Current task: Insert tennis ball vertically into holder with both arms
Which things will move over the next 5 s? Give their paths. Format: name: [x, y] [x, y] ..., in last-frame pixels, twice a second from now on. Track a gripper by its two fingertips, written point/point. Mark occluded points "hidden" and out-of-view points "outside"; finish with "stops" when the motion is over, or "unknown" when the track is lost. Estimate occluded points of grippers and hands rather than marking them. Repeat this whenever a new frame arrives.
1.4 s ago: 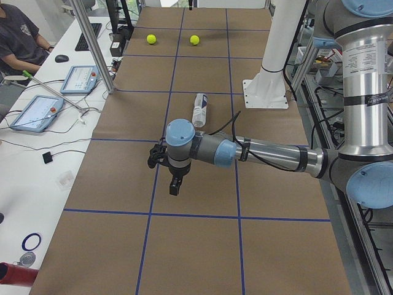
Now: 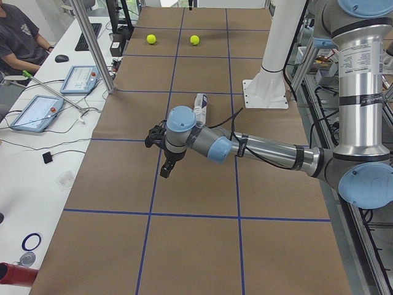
robot's left gripper: [166, 175]/[176, 159] [160, 145]/[173, 134] [167, 114]/[180, 107] [180, 94]/[194, 89] [187, 93]/[201, 90] [190, 91]/[205, 91] stops

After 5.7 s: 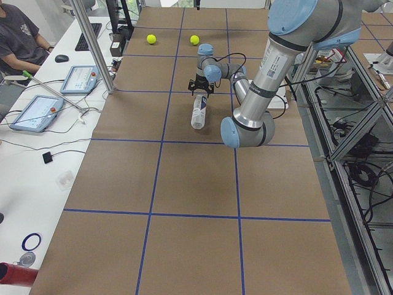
clear tennis ball can: [199, 111] [199, 111] [198, 111] [198, 111] [197, 109] [197, 106] [194, 88] [190, 72] [188, 72] [186, 71] [185, 70]
robot's left gripper: [193, 96]/[207, 98] [193, 98]/[207, 101] [193, 99]/[206, 101] [192, 100]/[206, 102] [193, 101]/[205, 103] [193, 96]/[205, 99] [188, 72]/[200, 74] [180, 56]/[192, 55] [176, 54]/[187, 52] [176, 57]/[188, 54] [177, 58]/[188, 54]
robot's right gripper: [199, 11]/[199, 6] [199, 11]/[199, 6] [199, 11]/[199, 6] [199, 11]/[199, 6] [199, 11]/[199, 6] [199, 11]/[199, 6] [198, 10]/[198, 6] [197, 9]/[197, 5] [196, 9]/[196, 4] [193, 13]/[194, 8] [197, 27]/[197, 21]

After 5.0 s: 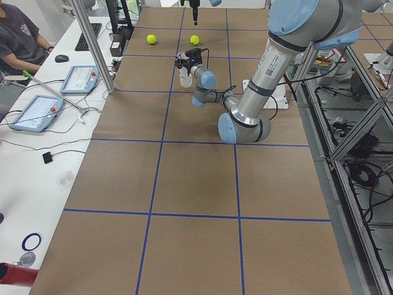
yellow tennis ball: [195, 40] [195, 40] [195, 40] [194, 40] [193, 39] [184, 39] [180, 36] [183, 46] [185, 54] [186, 57] [186, 58]
robot's right gripper: [197, 26]/[197, 20] [197, 38]/[197, 32] [196, 43]/[196, 37] [196, 44]/[196, 38] [194, 43]/[194, 38] [183, 41]/[186, 38] [179, 39]/[183, 36] [182, 47]/[187, 44] [183, 58]/[188, 54] stops

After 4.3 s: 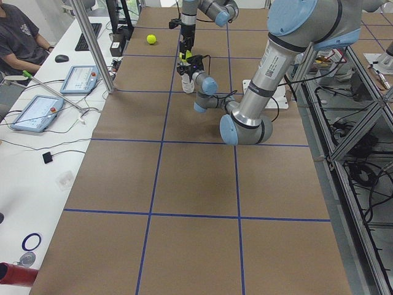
yellow tennis ball: [185, 57] [186, 57] [186, 58] [187, 59] [187, 69] [188, 79] [189, 87] stops
robot's right gripper: [185, 60]/[189, 56] [185, 60]/[189, 57] [185, 61]/[190, 57] [186, 62]/[191, 58] [186, 62]/[191, 58] [186, 62]/[192, 56] [180, 52]/[187, 47] [166, 34]/[172, 29] [151, 35]/[157, 28] [149, 40]/[155, 34] [151, 43]/[156, 36]

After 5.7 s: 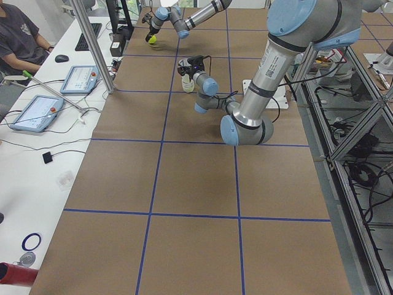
yellow tennis ball: [151, 39] [151, 39] [153, 38] [157, 35] [164, 36] [173, 42] [182, 47] [188, 52] [187, 56] [188, 65] [188, 74]
robot's right gripper: [148, 41]/[153, 35] [149, 43]/[153, 37] [148, 42]/[152, 38] [148, 38]/[153, 34] [169, 41]/[175, 38] [185, 49]/[191, 47] [185, 54]/[191, 51] [183, 57]/[189, 54] [183, 59]/[189, 56] [182, 59]/[191, 55] [183, 58]/[191, 54]

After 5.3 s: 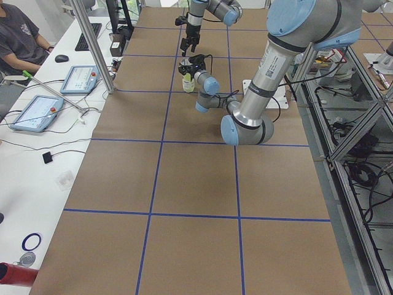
robot's left gripper: [181, 64]/[193, 60] [183, 66]/[197, 61] [179, 75]/[192, 69] [145, 102]/[157, 92] [118, 123]/[129, 112] [122, 144]/[130, 129] [131, 167]/[134, 148] [149, 192]/[148, 170] [156, 202]/[155, 180] [158, 214]/[159, 192] [163, 220]/[167, 198]
robot's right gripper: [184, 57]/[193, 53] [183, 54]/[192, 50] [180, 44]/[187, 40] [176, 35]/[181, 28] [173, 27]/[176, 20] [174, 20]/[177, 13] [177, 13]/[179, 7] [183, 8]/[185, 3] [187, 7]/[188, 1] stops

